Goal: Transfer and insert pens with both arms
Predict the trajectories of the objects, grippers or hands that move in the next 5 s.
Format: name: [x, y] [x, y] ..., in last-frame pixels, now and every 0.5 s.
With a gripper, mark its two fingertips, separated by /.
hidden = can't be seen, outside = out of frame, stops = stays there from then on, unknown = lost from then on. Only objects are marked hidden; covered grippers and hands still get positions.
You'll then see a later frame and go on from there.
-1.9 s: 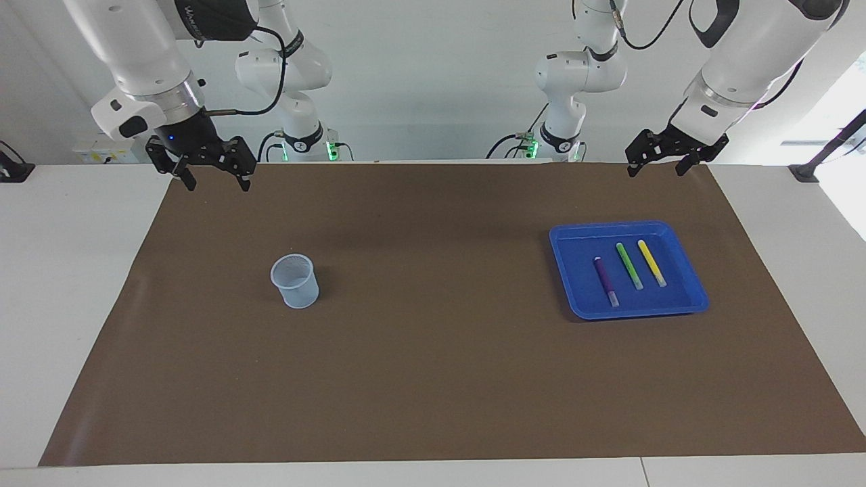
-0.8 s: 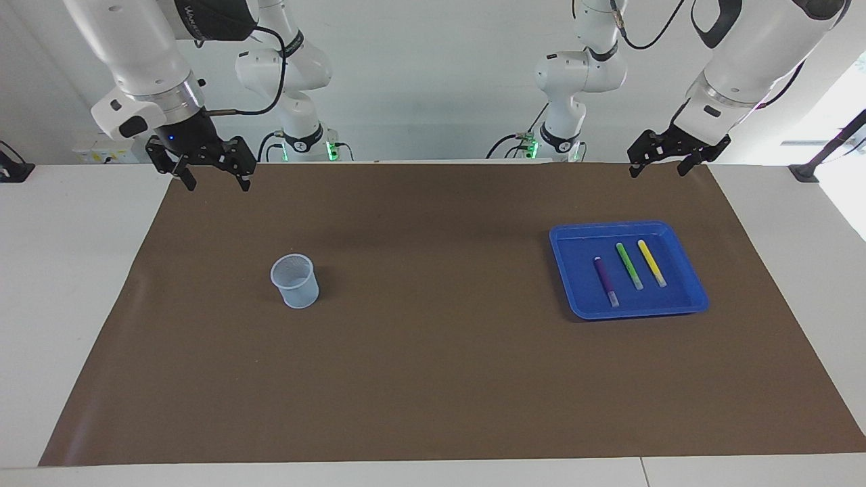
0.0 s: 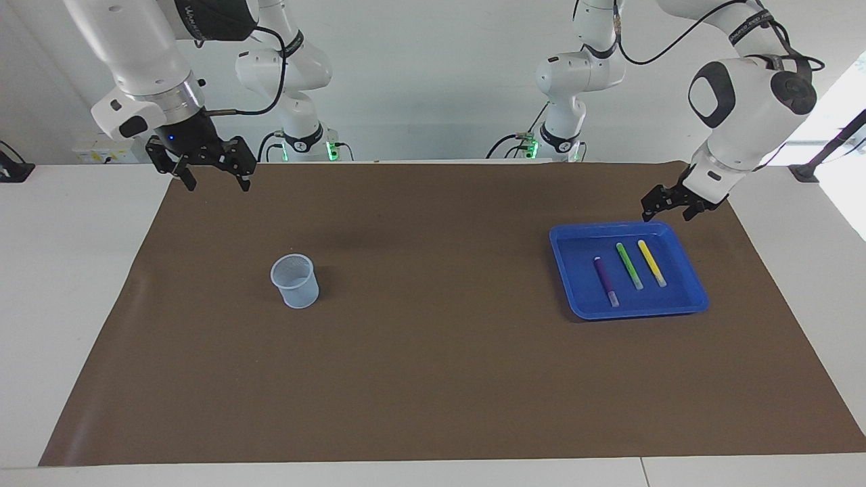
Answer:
yellow pen: [652, 264] [652, 264] [652, 264] [652, 264] [652, 264] [652, 264] [654, 264] [658, 259] [658, 251] [620, 228] [555, 201]
robot's left gripper: [648, 218]/[686, 217] [640, 253]/[675, 252] [639, 258]/[670, 259] [640, 262]/[666, 262] [641, 263]/[664, 263] [645, 265]/[662, 265] [653, 266]/[659, 266] [656, 263]/[662, 263] [652, 249]/[658, 248] [600, 224]/[604, 220] [544, 200]/[545, 194]
robot's right gripper: [195, 186]/[245, 187] [195, 186]/[245, 187] [195, 186]/[245, 187] [195, 186]/[245, 187] [195, 186]/[245, 187] [196, 186]/[247, 187] [199, 186]/[250, 187] [203, 186]/[253, 186] [211, 185]/[261, 185] [269, 182]/[316, 177] [364, 171]/[405, 160]

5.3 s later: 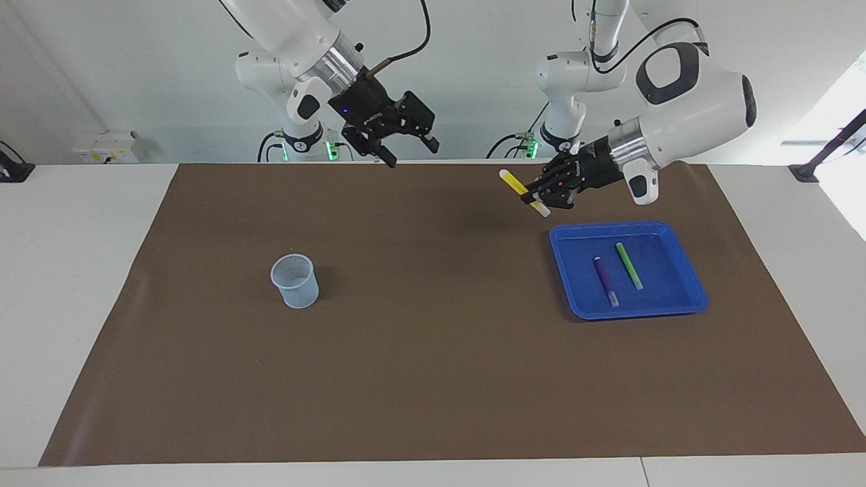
yellow pen: [525, 193] [487, 192] [481, 189] [480, 188] [479, 188] [475, 187] [473, 190] [387, 222] [316, 249] [286, 263] [280, 275]
robot's left gripper: [521, 200]/[522, 194] [484, 197]/[483, 191] [482, 195]/[481, 188] [481, 194]/[480, 187] [479, 194]/[478, 187] [477, 194]/[476, 187] [478, 196]/[476, 188] [495, 208]/[484, 171] [530, 226]/[517, 191] [589, 241]/[576, 210] [597, 243]/[595, 217]
robot's right gripper: [402, 163]/[441, 148] [438, 161]/[477, 144] [438, 177]/[478, 161] [442, 180]/[478, 164] [454, 179]/[476, 169] [459, 181]/[471, 176] [457, 185]/[465, 181] [387, 216]/[396, 214] [291, 245]/[299, 244] [267, 257]/[275, 256] [267, 265]/[275, 264]

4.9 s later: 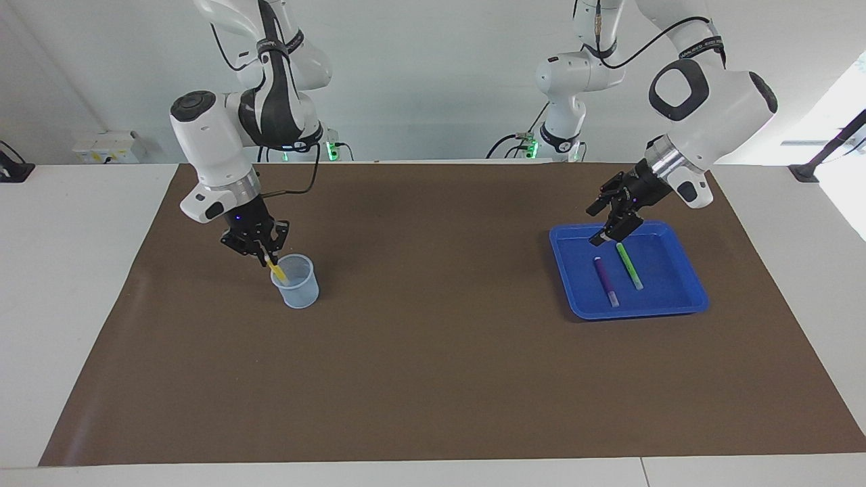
green pen: [629, 266] [629, 266] [629, 266] [629, 266] [629, 266] [629, 266] [629, 266] [638, 260] [641, 254] [608, 231] [561, 204]
robot's left gripper: [595, 242]/[591, 215] [606, 255]/[617, 236] [615, 272]/[645, 265] [629, 282]/[661, 279] [627, 284]/[656, 282] [632, 282]/[657, 281] [638, 283]/[648, 283] [640, 283]/[646, 283] [647, 269]/[653, 268] [624, 248]/[627, 245] [569, 222]/[569, 215]
robot's right gripper: [267, 264]/[275, 263] [268, 270]/[276, 269] [265, 270]/[273, 269] [251, 270]/[283, 265] [236, 267]/[280, 260] [213, 222]/[261, 219] [194, 190]/[246, 189] [193, 190]/[244, 189] [189, 188]/[240, 187] [192, 186]/[242, 186] [196, 185]/[246, 184]

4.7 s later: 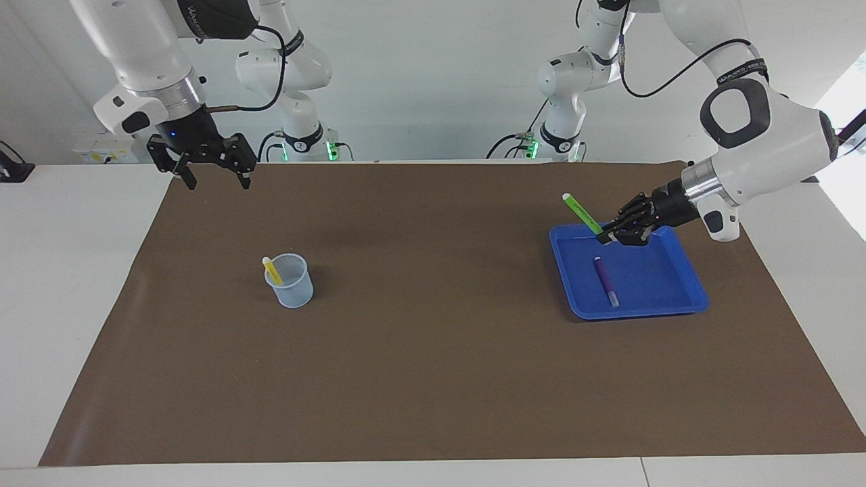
green pen: [586, 218] [543, 194] [501, 182] [452, 179] [428, 177] [430, 178] [430, 180] [430, 180] [429, 182] [411, 189] [340, 217]
robot's left gripper: [602, 240]/[603, 235] [545, 210]/[544, 203] [475, 193]/[475, 187] [444, 194]/[443, 188] [440, 193]/[438, 187] [441, 195]/[439, 189] [441, 196]/[439, 189] [441, 196]/[439, 190] [442, 198]/[440, 190] [459, 209]/[444, 174] [486, 222]/[467, 187]
robot's right gripper: [195, 185]/[245, 185] [199, 184]/[249, 183] [287, 179]/[330, 173] [378, 172]/[421, 163] [391, 174]/[434, 163] [390, 171]/[432, 160] [393, 169]/[431, 159] [409, 170]/[422, 166] [413, 169]/[422, 167] [394, 183]/[403, 181] [305, 215]/[314, 214]

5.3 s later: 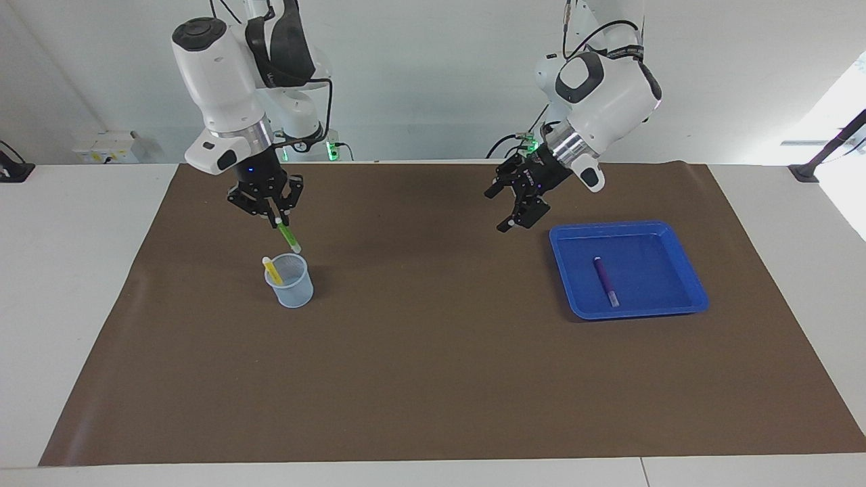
green pen: [287, 233] [280, 248] [281, 253] [286, 267] [287, 269] [292, 268] stops
purple pen: [606, 281] [606, 281] [606, 281] [606, 281] [606, 281] [606, 281] [604, 281] [607, 280] [615, 270] [611, 251] [568, 226]
robot's left gripper: [501, 229]/[488, 198] [533, 234]/[532, 207] [564, 243]/[583, 227] [591, 264]/[625, 259] [589, 280]/[625, 282] [587, 283]/[621, 285] [595, 286]/[609, 287] [601, 287]/[608, 287] [616, 278]/[622, 278] [608, 253]/[613, 252] [550, 224]/[552, 219]
robot's right gripper: [277, 225]/[285, 224] [268, 237]/[276, 235] [274, 248]/[282, 246] [278, 259]/[286, 258] [279, 262]/[287, 260] [266, 262]/[298, 256] [260, 262]/[298, 255] [238, 248]/[282, 241] [201, 209]/[250, 206] [198, 195]/[247, 194] [251, 191]/[297, 187]

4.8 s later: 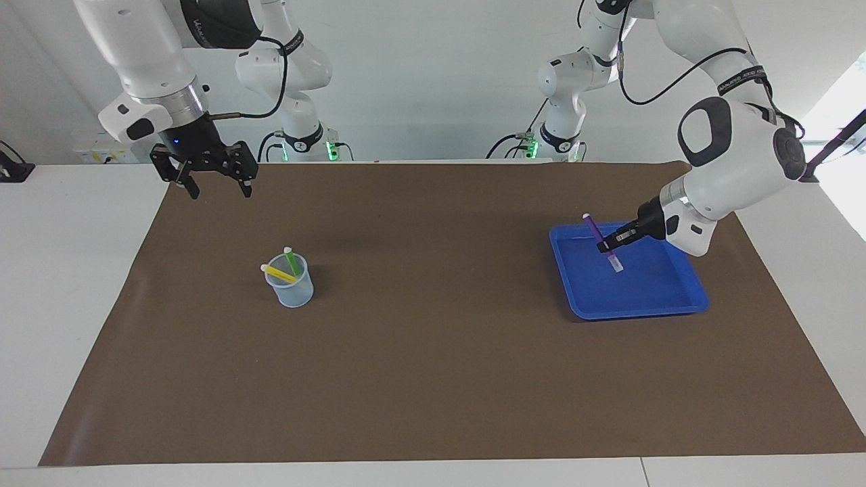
purple pen: [602, 242] [524, 206] [475, 192] [443, 184] [434, 182] [434, 183] [433, 184] [421, 196] [349, 230] [295, 261] [281, 279]
robot's left gripper: [579, 239]/[582, 235] [520, 211]/[520, 205] [456, 195]/[456, 189] [435, 188]/[434, 182] [436, 190]/[435, 183] [437, 191]/[435, 184] [438, 191]/[436, 185] [451, 201]/[441, 168] [495, 227]/[482, 195] [532, 242]/[521, 214] [569, 251]/[558, 226]
robot's right gripper: [206, 194]/[255, 193] [315, 184]/[359, 176] [391, 170]/[432, 158] [406, 184]/[446, 174] [401, 179]/[440, 170] [418, 176]/[436, 172] [424, 176]/[433, 174] [403, 193]/[411, 191] [314, 235]/[322, 233] [266, 259]/[275, 257] [269, 271]/[278, 269]

